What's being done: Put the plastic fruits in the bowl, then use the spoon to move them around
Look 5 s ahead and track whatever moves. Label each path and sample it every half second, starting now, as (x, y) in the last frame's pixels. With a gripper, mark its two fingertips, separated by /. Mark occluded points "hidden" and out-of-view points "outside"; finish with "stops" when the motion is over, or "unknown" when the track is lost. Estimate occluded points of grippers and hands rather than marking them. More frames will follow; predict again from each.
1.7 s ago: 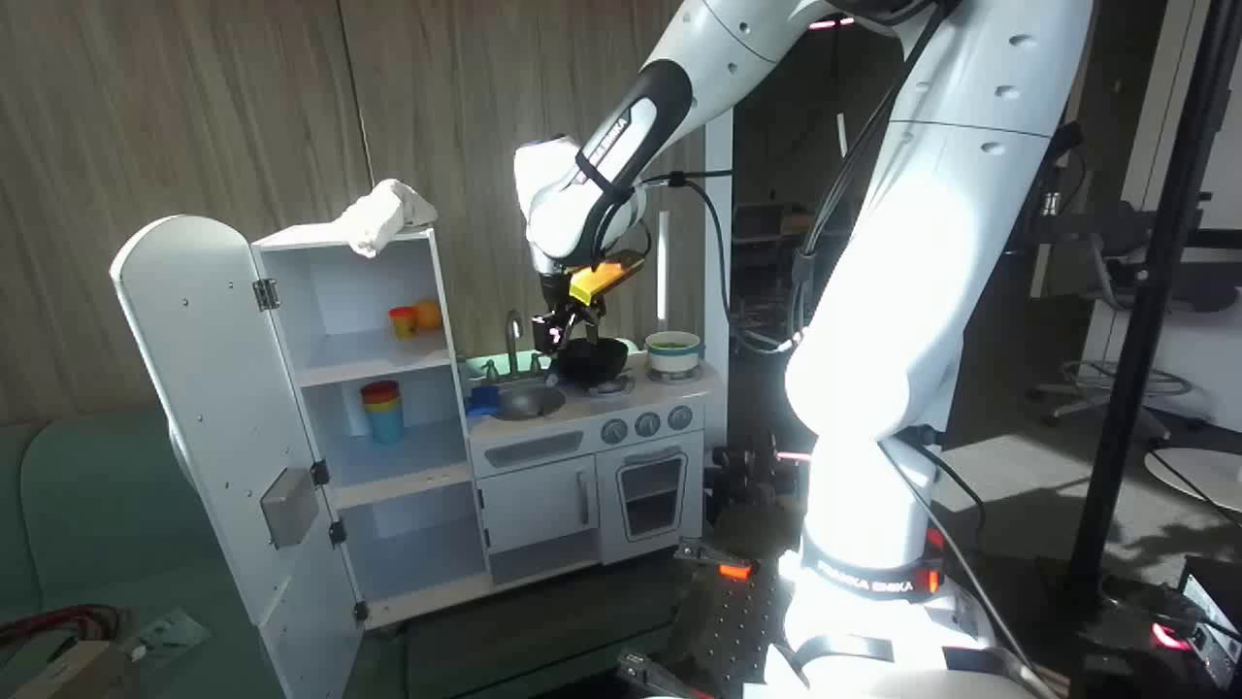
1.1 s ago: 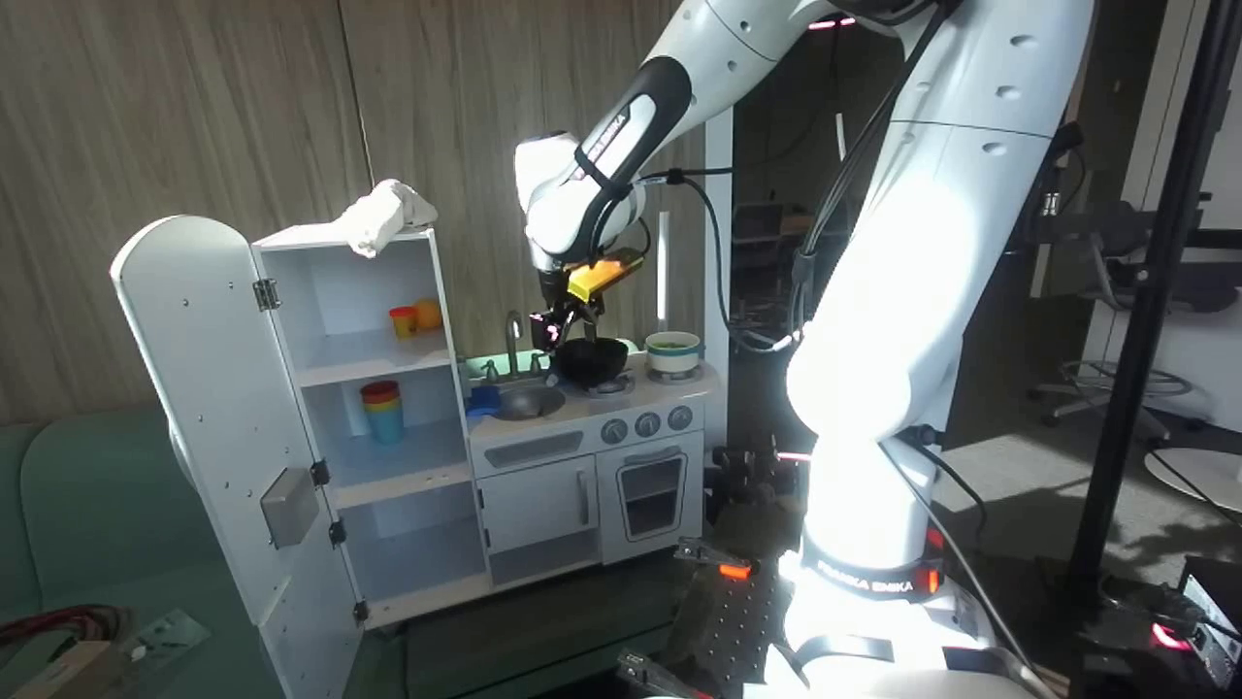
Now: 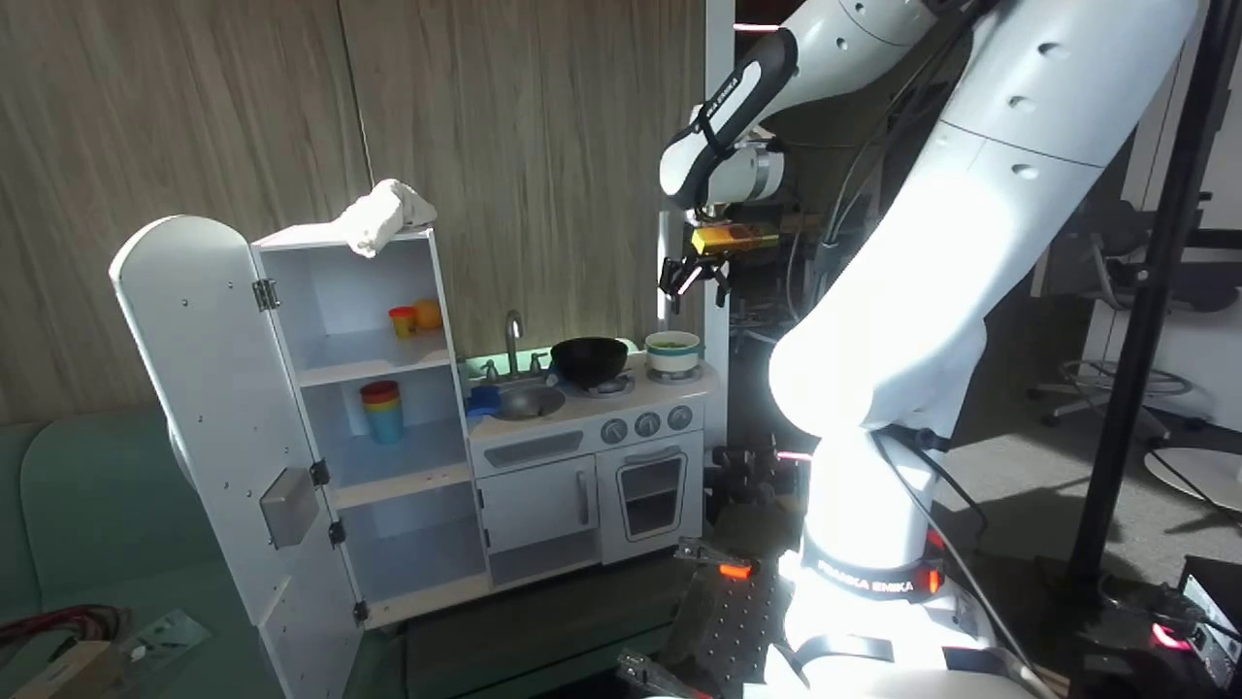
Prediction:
gripper: (718, 307)/(677, 314) (725, 301)/(686, 306) (727, 307)/(687, 313) (731, 294)/(694, 301) (718, 309)/(683, 312) (726, 333)/(692, 335) (715, 328)/(682, 330) (713, 336)/(681, 338) (708, 344)/(690, 346) (697, 347)/(695, 347) (694, 343)/(692, 344)

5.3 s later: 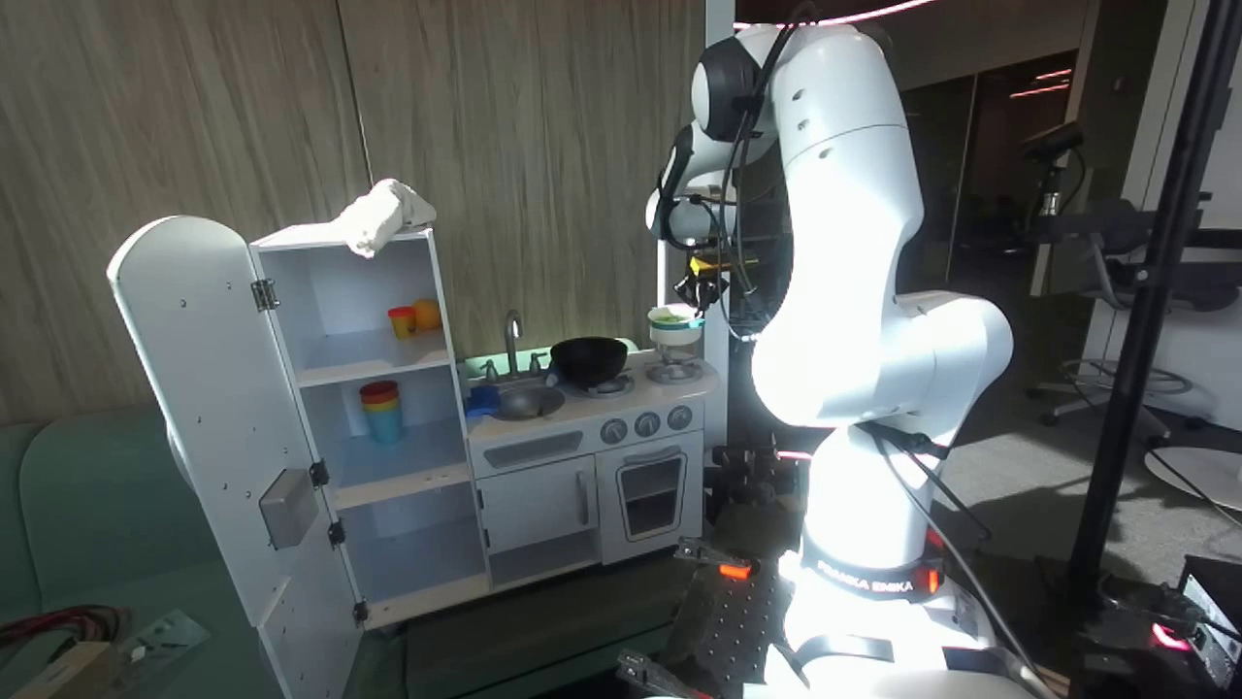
white bowl with teal stripe: (675, 324) (659, 306) (644, 289) (628, 273) (612, 287) (602, 299) hidden hidden hidden hidden hidden
green plastic fruits: (671, 320) (652, 305) (633, 290) (614, 277) (599, 292) (594, 311) hidden hidden hidden hidden (582, 361)
gripper: (701, 320)/(699, 321) (696, 284)/(694, 285) (675, 255)/(673, 256) (648, 250)/(646, 251) (629, 262)/(628, 264) (617, 274)/(615, 276) (611, 275)/(610, 277) (603, 272)/(602, 274) (605, 272)/(603, 274) (600, 267)/(599, 269) (608, 277)/(607, 279)

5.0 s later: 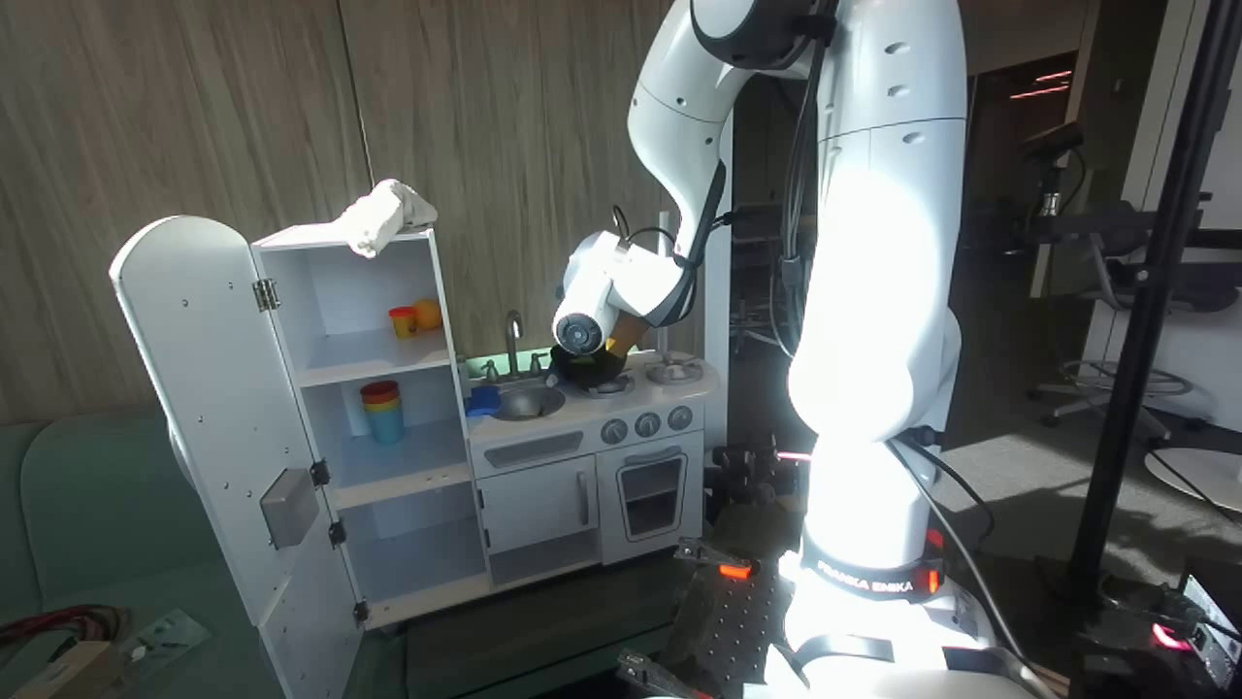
white bowl with teal stripe: hidden (623, 276) (660, 294) (649, 319) (652, 325) (660, 333) (669, 343) stops
gripper: (608, 277)/(607, 279) (646, 249)/(644, 251) (695, 284)/(693, 285) (674, 308)/(672, 308) (682, 320)/(679, 321) (688, 328)/(686, 328) (697, 338)/(695, 338) (706, 341)/(690, 343) (720, 317)/(685, 324) (692, 284)/(656, 298) (650, 285)/(616, 308)

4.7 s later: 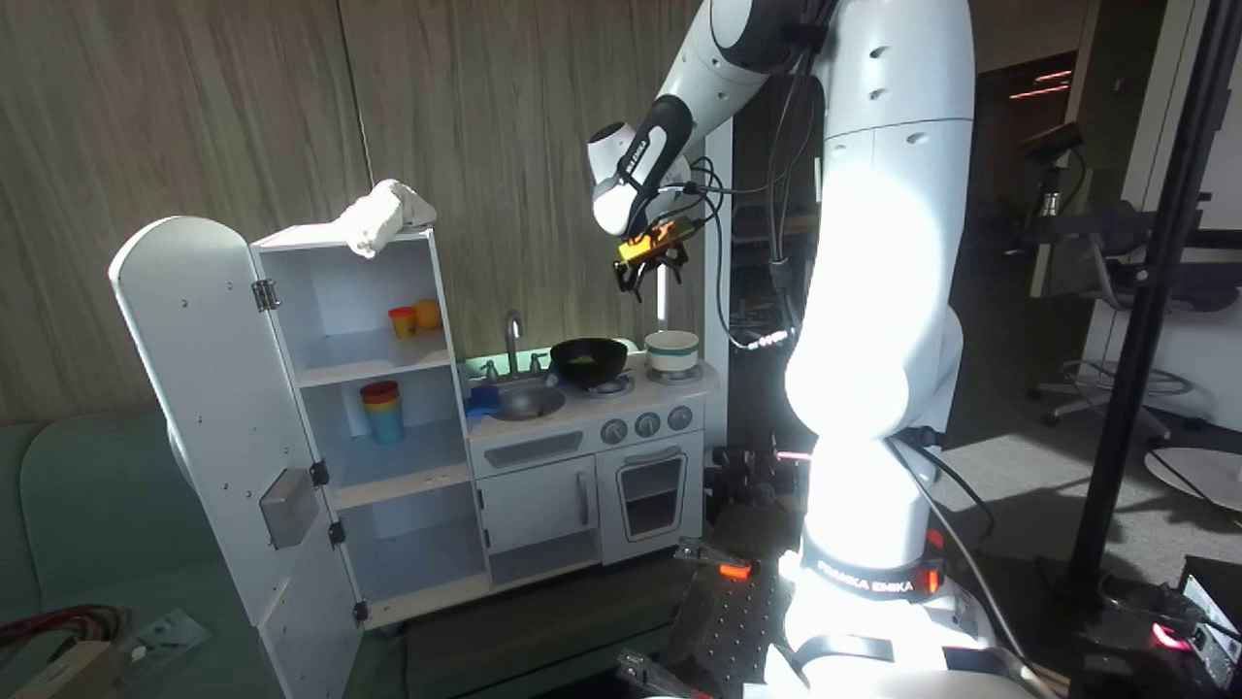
gripper: (678, 281)/(642, 299) (638, 290)/(602, 314) (623, 298)/(583, 318) (597, 324)/(552, 334) (563, 364)/(516, 357) (559, 391)/(514, 376) (564, 402)/(522, 386) (561, 406)/(521, 390) (561, 413)/(523, 398) (550, 414)/(528, 406) (541, 412)/(538, 411)

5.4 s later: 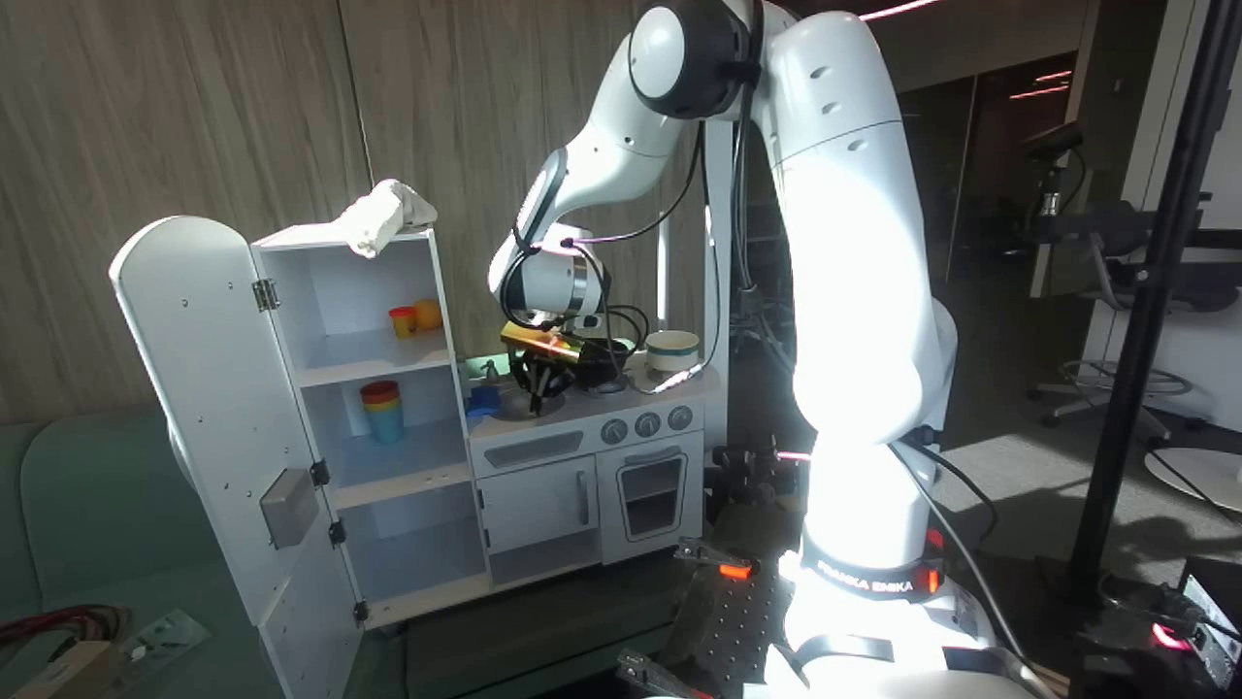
black bowl: (590, 361) (590, 361) (590, 361) (590, 361) (590, 361) (590, 361) (589, 361) (579, 362) (562, 377) stops
green plastic fruits: hidden (582, 361) (582, 361) (582, 361) (583, 361) (585, 359) (587, 357) (578, 357) (545, 376) (532, 380) hidden
dark spoon: (534, 408) (526, 386) (545, 345) (580, 331) (596, 335) (595, 339) (593, 344) (589, 346) (581, 353) (583, 356) (592, 356)
gripper: (537, 411)/(534, 410) (529, 383)/(526, 382) (550, 337)/(547, 335) (588, 324)/(586, 322) (601, 331)/(599, 329) (592, 343)/(589, 341) (601, 347)/(599, 346) (592, 358)/(589, 357) (575, 361)/(572, 359) (593, 356)/(591, 354) (596, 356)/(594, 355)

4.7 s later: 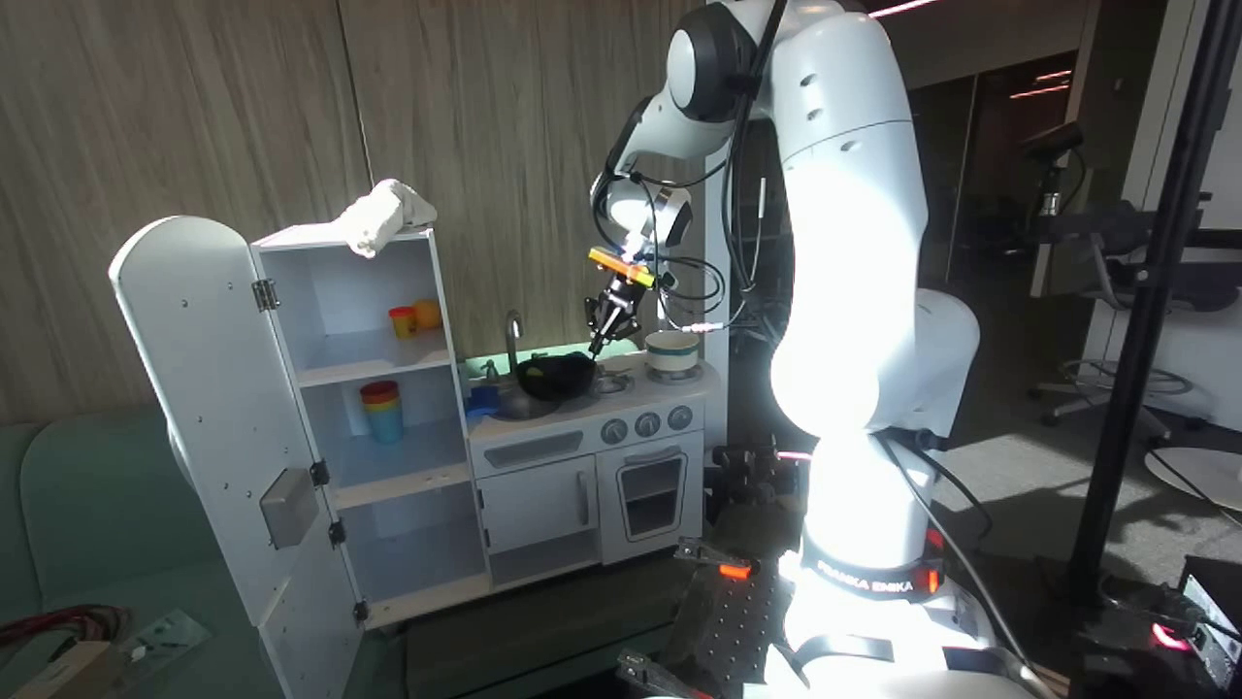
black bowl: (555, 377) (560, 372) (584, 361) (587, 361) (590, 361) stops
green plastic fruits: (536, 373) hidden hidden hidden hidden (589, 359) stops
dark spoon: (590, 355) (595, 357) (607, 351) (612, 346) (616, 341) (620, 338) (608, 329) (594, 331) (600, 338) (598, 339) (588, 340)
gripper: (596, 355)/(594, 354) (602, 356)/(599, 355) (614, 353)/(612, 351) (616, 350)/(613, 349) (616, 344)/(614, 343) (624, 336)/(621, 335) (612, 326)/(609, 325) (595, 327)/(592, 326) (598, 344)/(595, 343) (607, 335)/(604, 334) (584, 336)/(581, 335)

